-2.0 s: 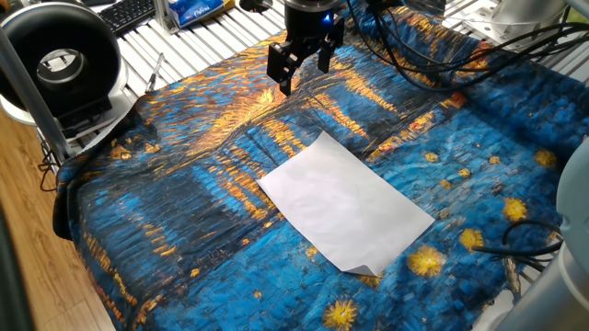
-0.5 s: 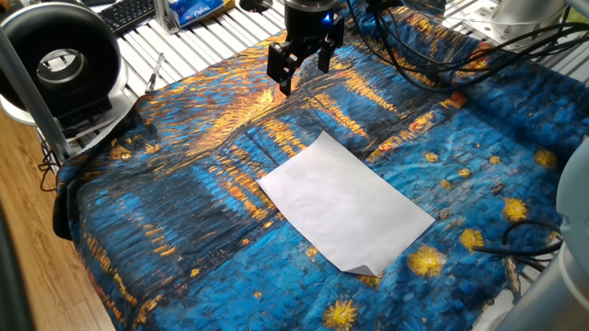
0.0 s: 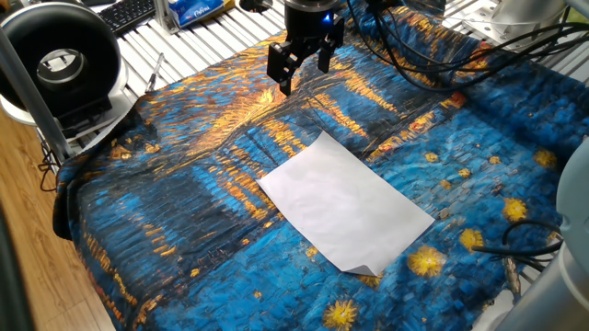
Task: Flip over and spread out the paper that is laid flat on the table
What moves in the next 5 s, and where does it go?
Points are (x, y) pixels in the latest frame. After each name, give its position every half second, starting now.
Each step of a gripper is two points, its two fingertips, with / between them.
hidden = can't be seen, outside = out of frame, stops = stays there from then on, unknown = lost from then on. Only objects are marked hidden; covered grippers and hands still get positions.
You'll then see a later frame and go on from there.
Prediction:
gripper: (285, 92)/(320, 72) (285, 92)/(320, 72) (302, 87)/(302, 87) (300, 87)/(300, 87) (299, 88)/(299, 88) (297, 89)/(298, 88) (300, 94)/(301, 93) (301, 99)/(301, 99) (302, 112)/(302, 112) (306, 127)/(307, 126) (306, 135)/(306, 135)

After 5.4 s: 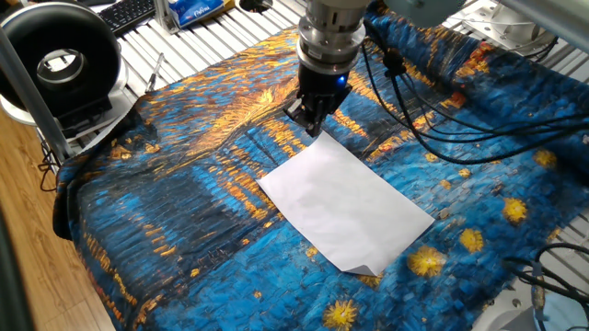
gripper: (309, 134)/(309, 133) (314, 137)/(315, 137) (312, 141)/(313, 141) (320, 153)/(320, 152) (316, 170)/(316, 170) (315, 196)/(315, 196) (327, 210)/(327, 210) (343, 223)/(343, 223) (339, 232)/(339, 232) (339, 249)/(339, 249) (339, 252)/(340, 251)

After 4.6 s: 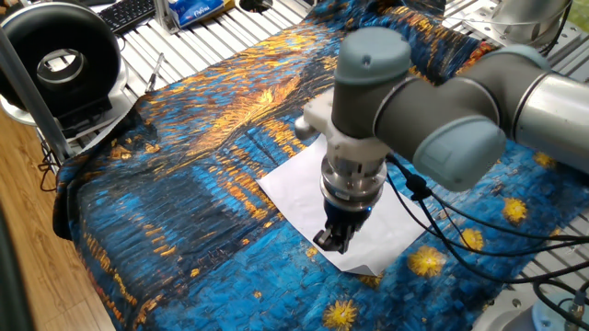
gripper: (339, 250)/(340, 249) (339, 252)/(339, 251) (337, 250)/(337, 250) (337, 249)/(337, 249) (336, 249)/(337, 248) (336, 248)/(336, 248) (336, 247)/(337, 247) (336, 250)/(337, 250) (342, 259)/(342, 258) (348, 265)/(349, 265) (353, 268)/(361, 257)

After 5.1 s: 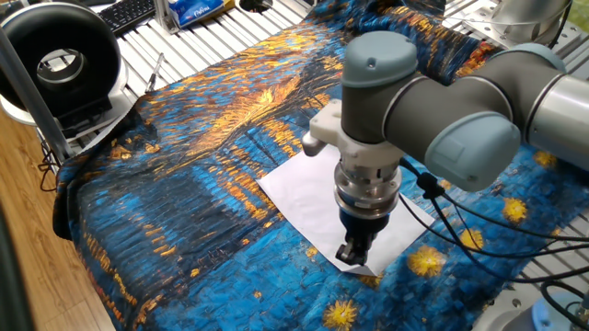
white sheet of paper: (344, 203) (344, 203) (344, 203) (344, 203) (344, 203) (344, 203) (346, 202) (350, 203) (358, 202) (362, 202) (365, 200)
gripper: (353, 269)/(363, 254) (356, 269)/(367, 247) (357, 270)/(367, 247) (356, 273)/(364, 252) (356, 276)/(363, 259) (359, 272)/(362, 266) (363, 269)/(363, 269) (367, 268)/(367, 267) (375, 259)/(375, 258) (388, 242)/(388, 242) (399, 229)/(400, 229)

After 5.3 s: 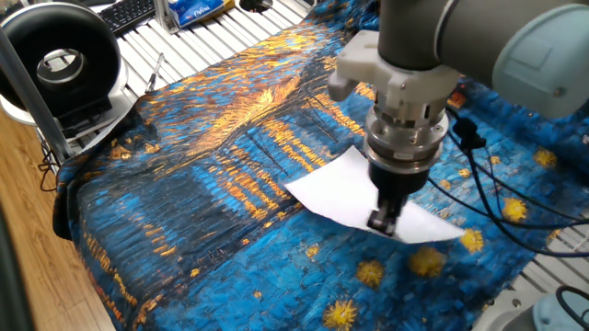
white sheet of paper: (367, 200) (366, 197) (366, 194) (379, 185) (386, 178) (374, 171) (362, 165) (369, 157) (380, 153) (372, 169) (351, 196)
gripper: (386, 232)/(386, 231) (355, 222)/(356, 221) (366, 212)/(366, 212) (392, 177)/(393, 177) (413, 142)/(413, 142) (388, 144)/(388, 143) (367, 137)/(368, 136) (390, 112)/(391, 111) (407, 88)/(407, 88) (392, 107)/(392, 107) (367, 135)/(368, 135)

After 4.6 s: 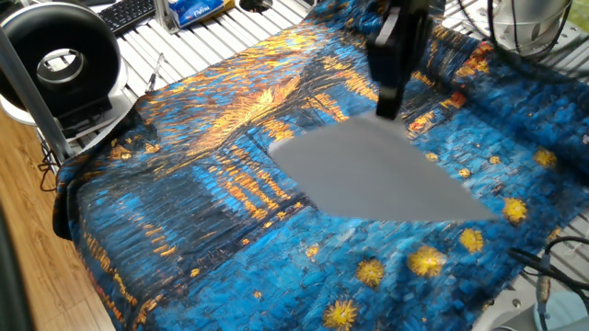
white sheet of paper: (370, 173) (346, 201) (337, 188) (336, 177) (338, 167) (338, 156) (332, 152) (329, 152) (326, 152) (320, 150) (312, 144)
gripper: (386, 114)/(387, 114) (365, 135)/(365, 135) (369, 116)/(369, 116) (373, 103)/(373, 103) (378, 89)/(378, 89) (373, 74)/(373, 74) (367, 70)/(367, 69) (367, 68)/(367, 68) (363, 69)/(363, 69) (354, 68)/(354, 68) (343, 64)/(343, 63)

